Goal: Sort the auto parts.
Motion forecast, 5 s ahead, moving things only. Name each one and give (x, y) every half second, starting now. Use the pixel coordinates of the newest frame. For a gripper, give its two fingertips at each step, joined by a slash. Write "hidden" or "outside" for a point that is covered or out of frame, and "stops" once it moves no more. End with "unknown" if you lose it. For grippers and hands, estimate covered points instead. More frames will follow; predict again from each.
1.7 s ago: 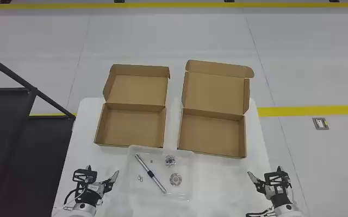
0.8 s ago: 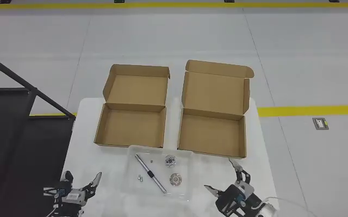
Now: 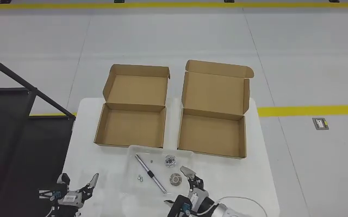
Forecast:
silver cylindrical hub: (170, 161) (170, 161) (170, 161) (170, 161) (170, 161) (166, 161) (159, 158) (171, 143) (198, 117) (201, 124) (201, 125)
robot's right gripper: (164, 204)/(184, 165) (144, 201)/(166, 164) (151, 182)/(178, 158) (155, 176)/(180, 157) (156, 172)/(182, 156) (163, 164)/(174, 158) (149, 166)/(160, 156) (166, 136)/(179, 132) (192, 113)/(204, 113) (196, 122)/(207, 121) (185, 125)/(212, 124)

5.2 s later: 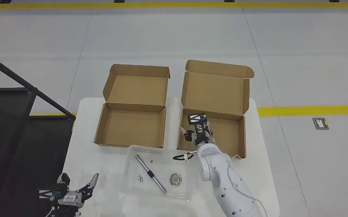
round metal flange: (176, 179) hidden hidden hidden hidden hidden hidden (177, 152) hidden hidden hidden
robot's right gripper: (179, 128)/(208, 124) (155, 180)/(181, 155) (157, 182)/(182, 157) (163, 184)/(183, 162) (170, 183)/(180, 172) (171, 184)/(180, 174) (172, 182)/(177, 177) (165, 164)/(170, 159) (193, 132)/(200, 130) (208, 134)/(214, 133) (209, 141)/(214, 140)

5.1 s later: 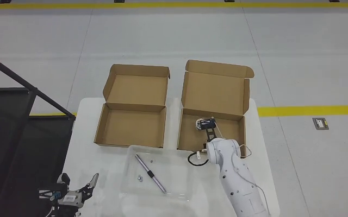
robot's left gripper: (62, 175)/(100, 175) (62, 175)/(100, 175) (62, 175)/(100, 175) (62, 159)/(103, 169) (80, 141)/(113, 166) (98, 144)/(123, 173) (136, 146)/(132, 180) (142, 149)/(132, 181) (152, 153)/(133, 179) (159, 157)/(134, 177) (161, 159)/(135, 179)
robot's right gripper: (208, 142)/(213, 141) (201, 142)/(219, 140) (179, 144)/(203, 132) (168, 168)/(196, 143) (188, 197)/(214, 158) (181, 208)/(203, 162) outside/(194, 178) outside/(203, 181) outside/(205, 182) outside/(223, 186) outside/(223, 186)

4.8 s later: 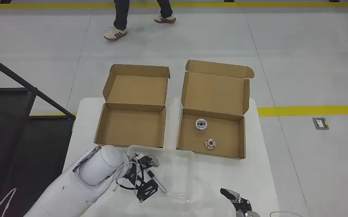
metal rod with black band: (151, 174) (151, 174) (151, 174) (151, 174) (151, 174) (151, 172) (152, 168) (154, 161) (157, 156) (159, 152) (159, 146)
small silver bolt: hidden hidden hidden (141, 179) (141, 179) (141, 179) (140, 177) (139, 172) stops
robot's left gripper: (160, 159)/(134, 178) (161, 162)/(137, 179) (162, 167)/(139, 182) (160, 169)/(144, 180) (159, 171)/(146, 180) (157, 174)/(148, 180) (156, 169)/(155, 169) (158, 162)/(158, 163) (166, 159)/(165, 160) (165, 149)/(165, 150) (165, 147)/(165, 148)

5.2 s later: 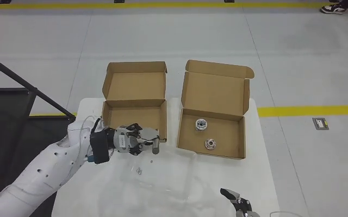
metal rod with black band: (156, 141) (147, 125) (137, 112) (137, 117) (133, 121) (130, 124) (131, 125) (133, 127) stops
robot's left gripper: (159, 139)/(159, 141) (147, 124)/(148, 125) (140, 111)/(140, 112) (140, 115)/(141, 116) (137, 119)/(137, 120) (133, 121)/(133, 122) (135, 123)/(136, 124) (138, 124)/(138, 126) (141, 110)/(142, 122) (160, 109)/(157, 129) (164, 124)/(154, 155)

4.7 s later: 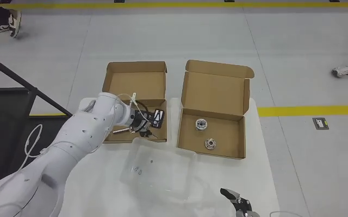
robot's left gripper: (162, 116)/(156, 141) (163, 124)/(153, 155) (166, 127)/(158, 159) (162, 141)/(158, 175) (159, 143)/(160, 175) (151, 148)/(159, 179) (147, 151)/(156, 182) (142, 155)/(152, 179) (137, 160)/(146, 179) (134, 161)/(143, 177) (137, 164)/(144, 177)

